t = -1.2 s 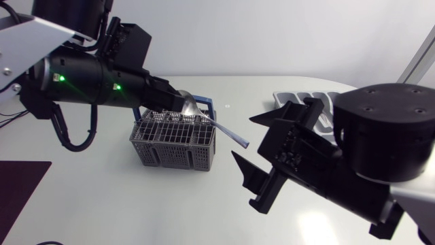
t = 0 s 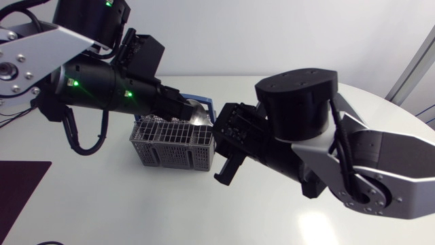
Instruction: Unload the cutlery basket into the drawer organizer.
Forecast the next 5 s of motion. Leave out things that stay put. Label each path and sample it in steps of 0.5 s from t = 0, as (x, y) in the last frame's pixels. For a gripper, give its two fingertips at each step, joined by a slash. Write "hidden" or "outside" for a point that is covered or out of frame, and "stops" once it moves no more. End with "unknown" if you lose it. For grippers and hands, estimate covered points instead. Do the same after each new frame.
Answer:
metal spoon: (215, 125) (215, 125) (215, 126) (244, 125) (280, 114) (317, 99) (314, 107) (313, 112) stops
robot's left gripper: (190, 114)/(190, 114) (190, 113)/(190, 113) (189, 113)/(190, 113) (171, 85)/(191, 91) (141, 71)/(168, 79) (132, 81)/(160, 90) (121, 82)/(149, 92) (119, 82)/(148, 92) (122, 99)/(149, 112) (118, 119)/(139, 131) (138, 133)/(143, 136)
robot's right gripper: (212, 131)/(218, 120) (214, 129)/(215, 127) (215, 127)/(215, 127) (231, 138)/(231, 137) (305, 117)/(306, 117) (315, 104)/(315, 104) (311, 108)/(311, 108) (307, 113)/(313, 113) (304, 100)/(318, 98) (247, 116)/(258, 107) (212, 138)/(213, 137)

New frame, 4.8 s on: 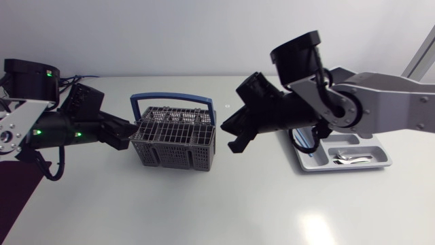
grey cutlery basket with blue handle: (173, 133) (175, 132) (183, 129) (195, 131) stops
robot's left gripper: (130, 128)/(140, 133) (146, 139)/(148, 141) (157, 140)/(158, 141) (170, 145)/(172, 146) (168, 143)/(170, 144) (155, 123)/(157, 125) (91, 97)/(106, 105) (55, 101)/(92, 113) (39, 115)/(81, 123) (51, 142)/(90, 146) (58, 153)/(95, 155)
robot's right gripper: (221, 128)/(224, 126) (206, 133)/(207, 133) (216, 135)/(216, 135) (233, 137)/(233, 137) (232, 140)/(232, 140) (239, 124)/(239, 124) (286, 113)/(297, 104) (307, 126)/(339, 107) (331, 128)/(373, 113) (340, 143)/(381, 137) (342, 150)/(381, 150)

